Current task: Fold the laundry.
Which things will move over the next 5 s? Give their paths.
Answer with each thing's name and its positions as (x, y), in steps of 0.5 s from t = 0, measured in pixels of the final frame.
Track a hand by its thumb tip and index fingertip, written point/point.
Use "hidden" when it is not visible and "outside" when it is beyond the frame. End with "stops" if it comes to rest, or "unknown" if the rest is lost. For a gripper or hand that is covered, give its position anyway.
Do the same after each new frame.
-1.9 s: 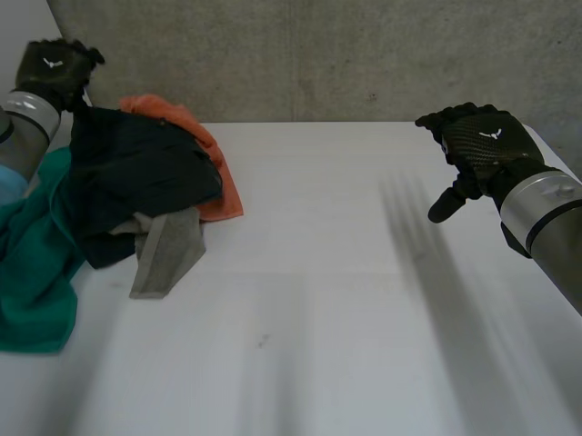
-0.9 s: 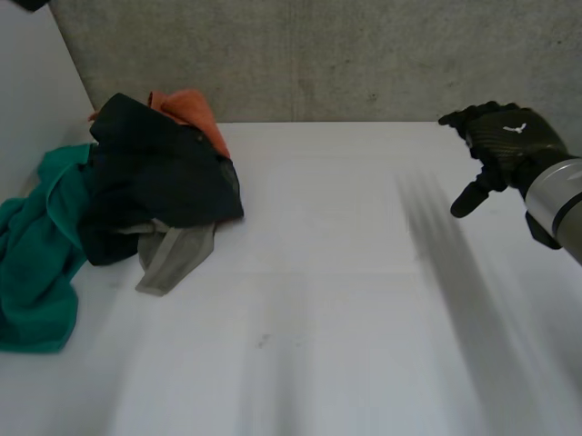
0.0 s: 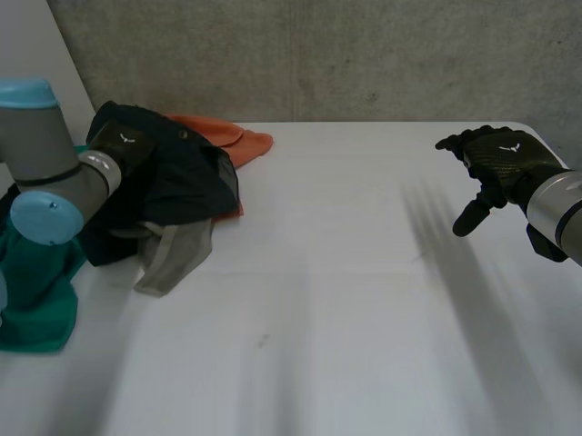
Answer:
dark navy shorts: (159, 178) (223, 153) (232, 195) (228, 176) (239, 189) (240, 188) (268, 178) (383, 225) (365, 271) (360, 280) (363, 280)
gray towel: (171, 218) (193, 216) (193, 216) (193, 216) (193, 216) (193, 216) (192, 217) (189, 220) (189, 220) (148, 168) (103, 162)
left gloved robot hand: (144, 180)/(156, 159) (242, 2)/(242, 0) (235, 134)/(264, 80) (202, 103)/(218, 74) (343, 65)/(356, 12) (248, 156)/(264, 109) (262, 121)/(274, 98) (369, 117)/(388, 90) (211, 182)/(245, 128) (109, 121)/(123, 94) (97, 119)/(120, 52)
right gloved robot hand: (457, 232)/(437, 146) (503, 193)/(495, 104) (502, 203)/(492, 116) (488, 224)/(472, 141) (523, 197)/(518, 111) (504, 215)/(492, 134) (505, 226)/(491, 148) (526, 211)/(519, 127) (440, 304)/(399, 220) (418, 321)/(379, 239) (424, 295)/(385, 210)

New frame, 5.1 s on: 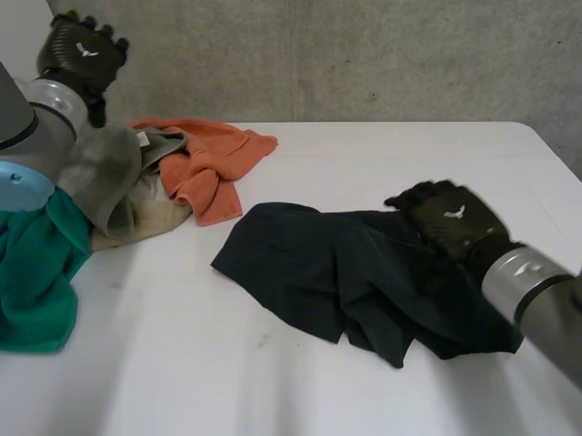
dark navy shorts: (364, 280) (368, 278) (380, 268) (346, 247) (355, 32) (329, 233) (327, 238) (324, 231) (329, 223) (353, 233) (359, 61)
left gloved robot hand: (98, 124)/(125, 44) (307, 286)/(341, 203) (321, 248)/(334, 218) (236, 195)/(252, 173) outside (246, 216)/(264, 186) (197, 295)/(232, 239) (227, 303)/(259, 253) (211, 269)/(235, 238) (207, 315)/(230, 287) outside
right gloved robot hand: (426, 289)/(387, 203) (496, 318)/(454, 243) (476, 258)/(459, 223) (411, 209)/(393, 173) outside (426, 257)/(400, 218) (456, 336)/(418, 265) (430, 305)/(407, 241) (446, 283)/(424, 250) (476, 345)/(444, 304) outside

